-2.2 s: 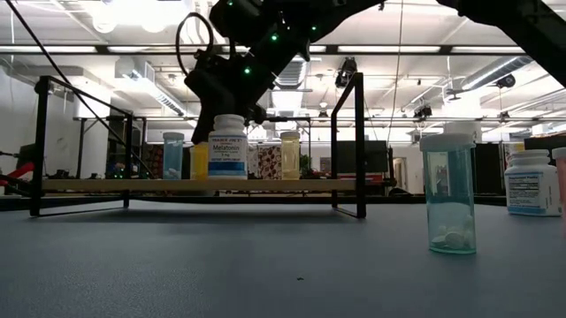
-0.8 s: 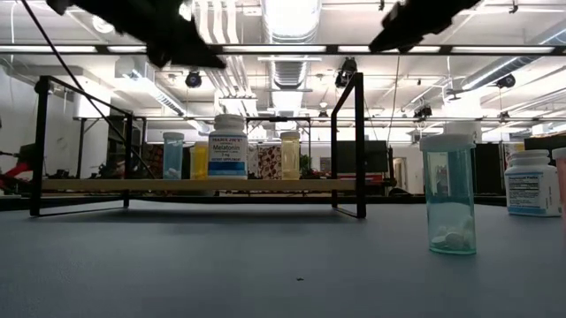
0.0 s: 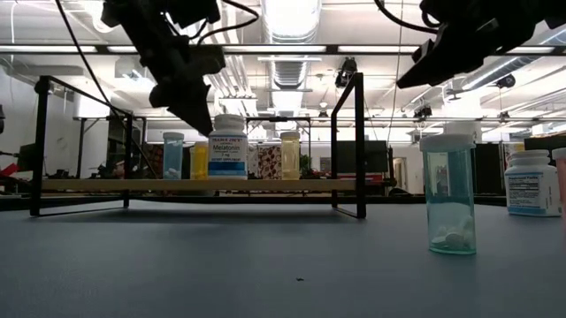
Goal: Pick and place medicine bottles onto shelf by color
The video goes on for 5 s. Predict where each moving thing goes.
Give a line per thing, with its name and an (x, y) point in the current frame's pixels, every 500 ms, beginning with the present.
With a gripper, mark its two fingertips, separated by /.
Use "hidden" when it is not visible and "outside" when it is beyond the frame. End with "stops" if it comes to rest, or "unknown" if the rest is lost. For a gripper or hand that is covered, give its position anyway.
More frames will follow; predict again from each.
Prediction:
robot's left gripper: (208, 133)/(208, 133) (202, 139)/(202, 139) (197, 140)/(197, 140) (185, 135)/(185, 135) (212, 123)/(212, 123) (205, 132)/(205, 132) (195, 138)/(195, 138) (198, 134)/(198, 134) (197, 138)/(197, 138) (194, 138)/(194, 138) (190, 135)/(190, 135)

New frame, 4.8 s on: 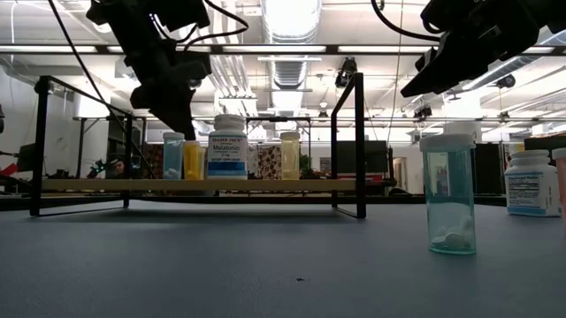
robot's left gripper: (189, 137)/(189, 137) (192, 136)/(192, 136) (187, 139)/(187, 139) (195, 131)/(195, 131) (196, 139)/(196, 139) (189, 141)/(189, 141) (186, 138)/(186, 138) (208, 106)/(208, 106) (224, 56)/(224, 56) (217, 121)/(217, 121) (220, 124)/(220, 124)

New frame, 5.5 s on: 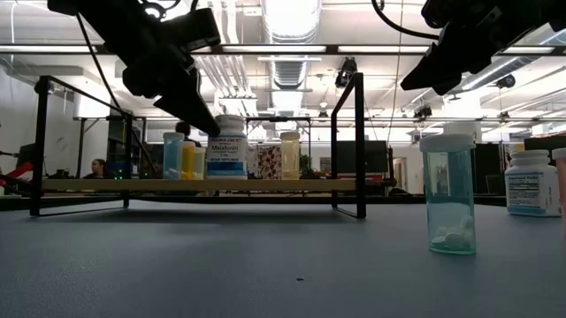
teal pill bottle: (449, 193) (449, 193) (449, 193) (449, 193) (449, 193) (454, 185) (458, 176) (364, 79) (288, 51) (275, 76) (274, 109)
robot's left gripper: (215, 129)/(215, 129) (249, 56)/(249, 56) outside outside outside outside outside outside outside outside outside
robot's right gripper: (404, 85)/(402, 87) (402, 79)/(400, 81) outside/(424, 2) (462, 3)/(449, 15) (477, 109)/(424, 125) (467, 154)/(424, 159) (464, 156)/(439, 159) (368, 40)/(359, 50) (280, 31)/(281, 36) (273, 76)/(276, 78) (273, 104)/(277, 107)

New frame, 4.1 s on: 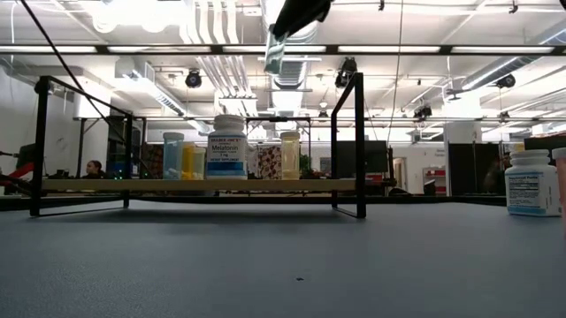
teal pill bottle: (275, 49) (275, 83) (274, 116) (275, 137) (275, 151) (276, 160) (276, 160) (276, 160) (279, 160) (283, 160) (287, 160)
robot's right gripper: (277, 37)/(278, 41) (276, 84)/(279, 86) (274, 107)/(278, 110) (271, 138)/(274, 139) (273, 143)/(277, 144) (270, 134)/(275, 136) (271, 132)/(272, 132) (271, 139)/(272, 139) (276, 142)/(276, 142) (284, 143)/(284, 143) (285, 143)/(285, 143)

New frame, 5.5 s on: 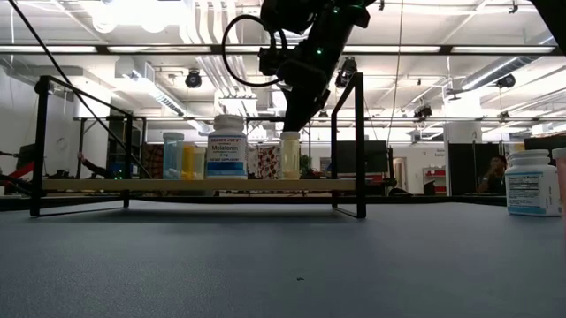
white supplement bottle with blue label: (532, 184) (532, 184) (532, 184) (532, 184) (532, 184) (532, 184) (532, 184) (531, 184) (521, 165) (484, 89) (449, 16)
robot's right gripper: (286, 141)/(286, 141) (282, 127)/(282, 127) (296, 50)/(297, 50) (382, 5)/(382, 6) (500, 98)/(500, 98) (522, 125)/(530, 124) (509, 141)/(545, 137) (513, 169)/(547, 165) (519, 165)/(537, 162) (482, 67)/(485, 78) outside

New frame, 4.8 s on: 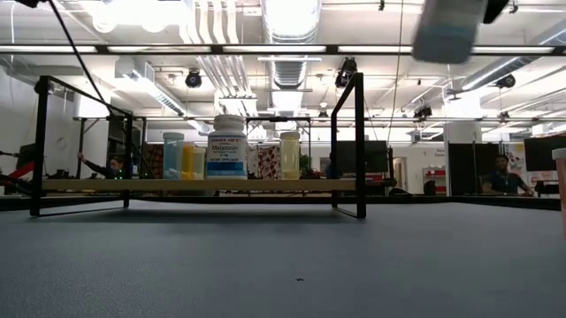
white supplement bottle with blue label: (449, 16) hidden hidden hidden hidden hidden hidden hidden hidden hidden (365, 7)
robot's right gripper: outside/(445, 15) outside outside outside outside outside outside outside outside outside outside/(363, 1)

